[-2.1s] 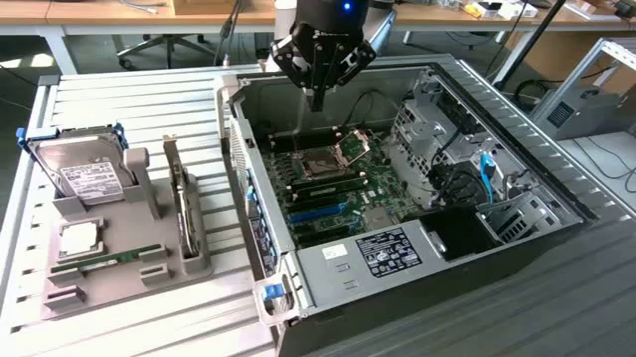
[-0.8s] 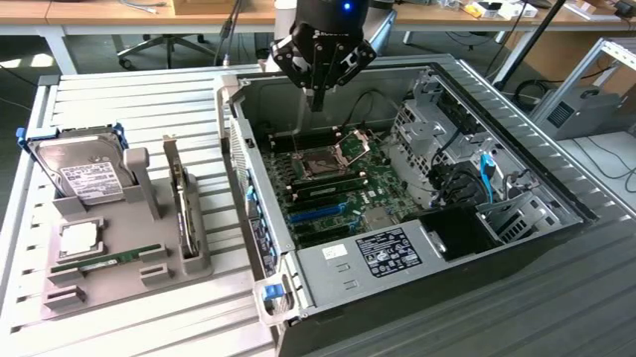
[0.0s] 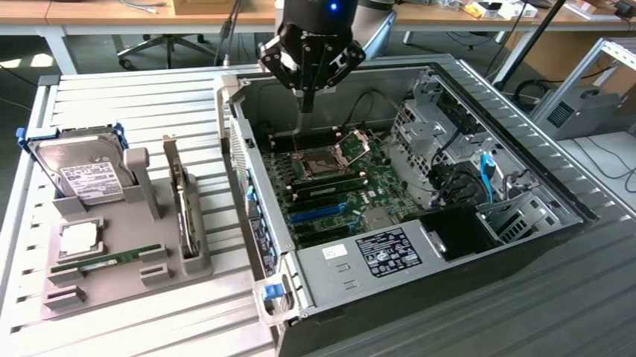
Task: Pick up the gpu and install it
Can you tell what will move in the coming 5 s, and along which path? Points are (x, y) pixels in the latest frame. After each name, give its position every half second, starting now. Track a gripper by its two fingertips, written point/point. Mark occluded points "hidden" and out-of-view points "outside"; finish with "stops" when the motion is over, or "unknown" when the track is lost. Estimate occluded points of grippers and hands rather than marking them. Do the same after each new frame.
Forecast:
gripper: (306, 103)/(306, 103) (298, 104)/(297, 104) (290, 106)/(289, 106) (280, 107)/(280, 107) (269, 109)/(269, 109) (258, 110)/(258, 110) (244, 112)/(243, 112) (229, 114)/(228, 115) (217, 116)/(217, 116) (195, 119)/(194, 119) (182, 121)/(181, 121)

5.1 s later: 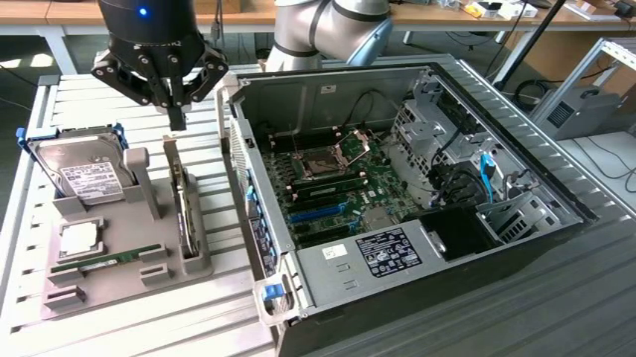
gripper: (179, 121)/(179, 121) (168, 123)/(168, 123) (166, 123)/(166, 123) (166, 123)/(166, 123) (167, 126)/(166, 126) (166, 131)/(165, 131) (165, 131)/(165, 131) (165, 131)/(165, 131) (165, 131)/(165, 131) (175, 130)/(155, 132) (178, 133)/(154, 135)

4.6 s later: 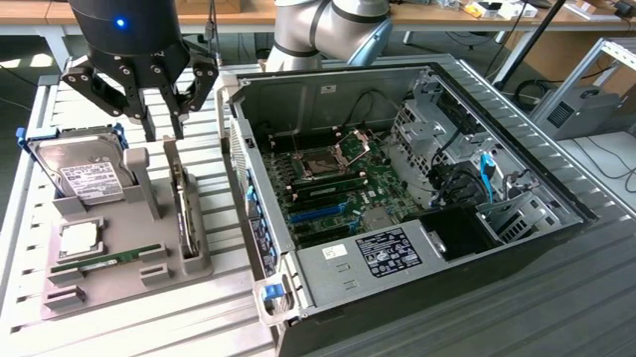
gripper: (177, 130)/(153, 132) (178, 135)/(154, 137) (180, 141)/(156, 143) (181, 146)/(158, 149) (182, 150)/(159, 152) (182, 150)/(159, 152) (185, 149)/(155, 152) (186, 154)/(157, 157) (187, 159)/(159, 163) (188, 166)/(161, 169) (190, 171)/(163, 175)

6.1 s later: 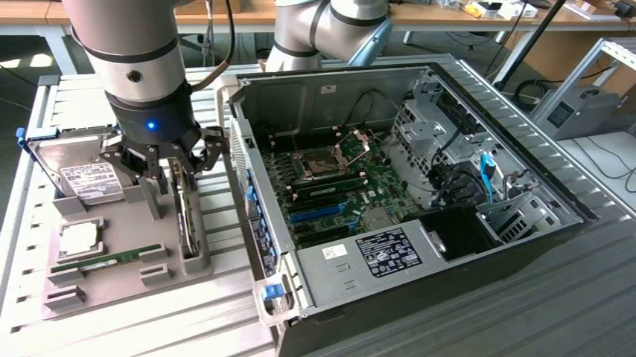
gripper: (192, 181)/(166, 184) (192, 184)/(166, 187) (193, 186)/(167, 189) (194, 191)/(168, 194) (194, 192)/(168, 195) (193, 192)/(167, 196) (193, 192)/(167, 196) (196, 192)/(165, 196) (197, 196)/(166, 200) (198, 201)/(168, 206) (198, 203)/(168, 207)

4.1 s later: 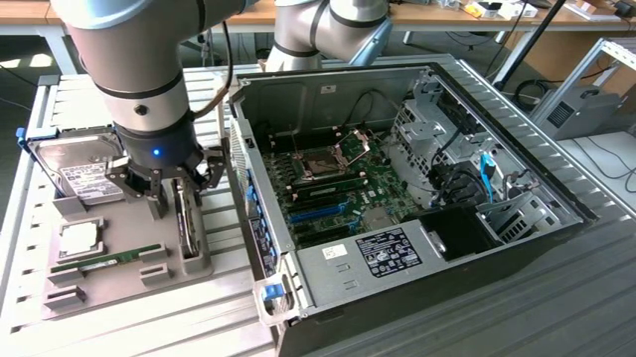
gripper: (197, 197)/(167, 202) (198, 202)/(168, 206) (198, 203)/(168, 207) (198, 205)/(168, 209) (198, 206)/(168, 211) (198, 207)/(168, 211) (197, 207)/(167, 211) (197, 208)/(167, 212) (197, 208)/(167, 212) (197, 208)/(167, 212) (189, 210)/(176, 211)

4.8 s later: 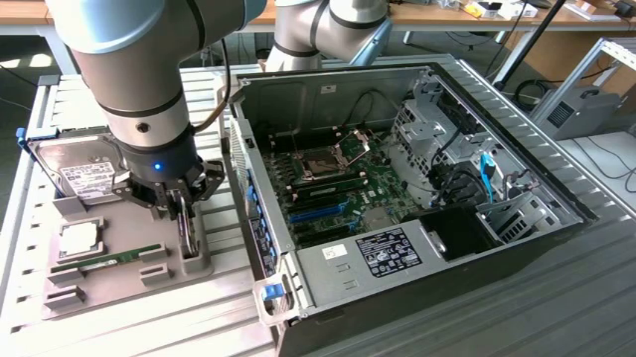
graphics card: (182, 200) (182, 200) (181, 200) (181, 200) (179, 198) (178, 195) (176, 191) (174, 186) (171, 177) (168, 169) (166, 160)
gripper: (193, 209)/(172, 212) (189, 210)/(176, 211) (189, 210)/(176, 211) (189, 210)/(176, 211) (189, 208)/(176, 210) (188, 205)/(175, 206) (186, 199)/(173, 201) (184, 191)/(171, 193) (182, 183)/(168, 185) (180, 174)/(165, 176) (177, 162)/(161, 164)

